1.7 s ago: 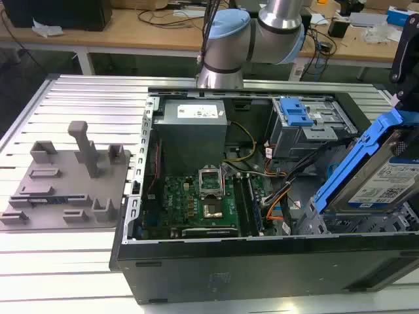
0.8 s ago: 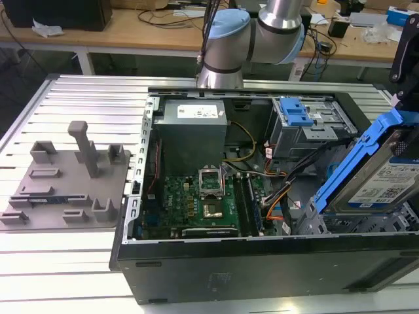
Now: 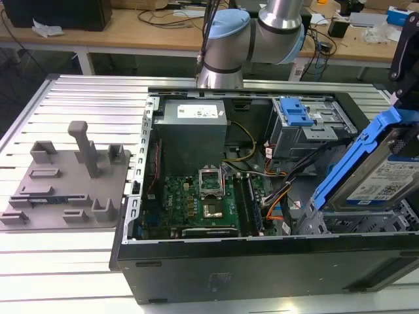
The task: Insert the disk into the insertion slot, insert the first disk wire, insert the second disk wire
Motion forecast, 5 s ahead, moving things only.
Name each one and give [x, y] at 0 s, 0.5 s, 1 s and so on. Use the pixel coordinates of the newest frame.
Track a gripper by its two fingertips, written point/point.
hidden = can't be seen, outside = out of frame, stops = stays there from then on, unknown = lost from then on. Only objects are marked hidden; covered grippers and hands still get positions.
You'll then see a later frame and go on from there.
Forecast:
hard disk in blue caddy: [385, 164] [386, 162] [387, 160] [390, 160] [393, 160] [395, 160] [394, 160] [394, 160] [393, 159] [391, 157] [389, 155]

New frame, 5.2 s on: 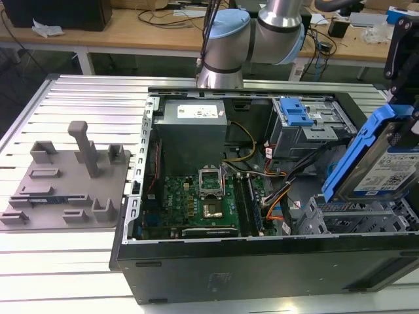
hard disk in blue caddy: [388, 155] [385, 155] [382, 155] [382, 156] [381, 157] [380, 159] [379, 161] [378, 163] [377, 165] [376, 168] [373, 172]
gripper: [388, 124]/[401, 141] [385, 124]/[397, 141] [382, 124]/[394, 141] [382, 125]/[394, 141] [381, 127]/[393, 143] [380, 129]/[392, 145] [379, 131]/[391, 147] [377, 134]/[389, 150] [378, 135]/[389, 152] [377, 138]/[388, 154] [374, 142]/[385, 158]

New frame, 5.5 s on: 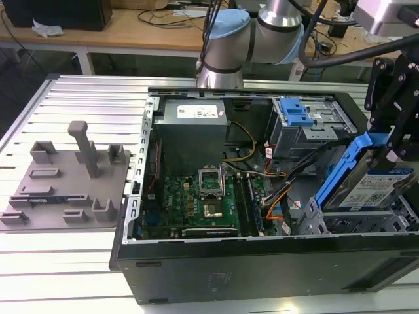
hard disk in blue caddy: [370, 177] [366, 182] [362, 187] [359, 191] [343, 215] stops
gripper: [369, 150]/[380, 166] [366, 156]/[376, 173] [362, 163]/[372, 179] [357, 171]/[366, 187] [355, 171]/[366, 191] [355, 171]/[366, 191] [355, 170]/[366, 191] [355, 170]/[366, 191] [354, 169]/[366, 190] [351, 164]/[362, 182] [351, 162]/[364, 179]

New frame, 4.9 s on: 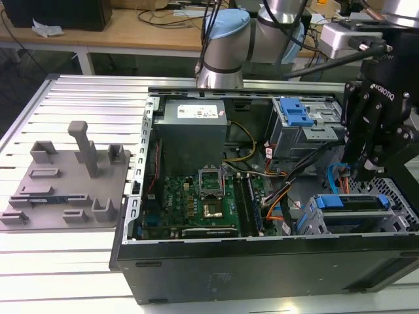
gripper: [350, 161]/[362, 178] [353, 163]/[367, 177] [350, 155]/[364, 167] [347, 147]/[361, 157] [353, 146]/[368, 153] [358, 144]/[373, 151] [366, 144]/[381, 151] [366, 146]/[380, 152] [361, 149]/[373, 156] [356, 147]/[368, 154] [357, 148]/[368, 154]

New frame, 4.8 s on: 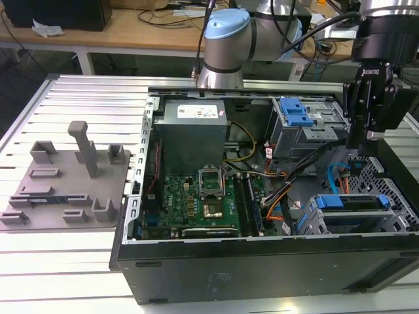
gripper: [356, 147]/[368, 154] [357, 149]/[369, 155] [359, 150]/[371, 157] [358, 153]/[369, 159] [357, 154]/[368, 161] [356, 155]/[367, 162] [355, 158]/[365, 165] [355, 160]/[363, 165] stops

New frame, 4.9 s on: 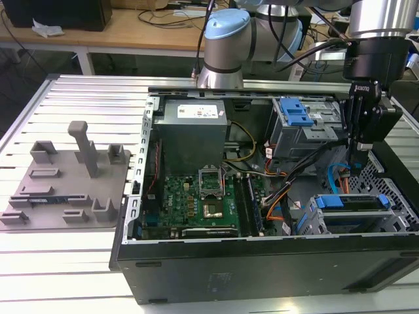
gripper: [357, 162]/[360, 164] [357, 162]/[360, 164] [357, 162]/[360, 164] [357, 163]/[360, 164] [357, 163]/[359, 164] [358, 164]/[360, 165] [359, 167]/[361, 168] [363, 169]/[365, 170] stops

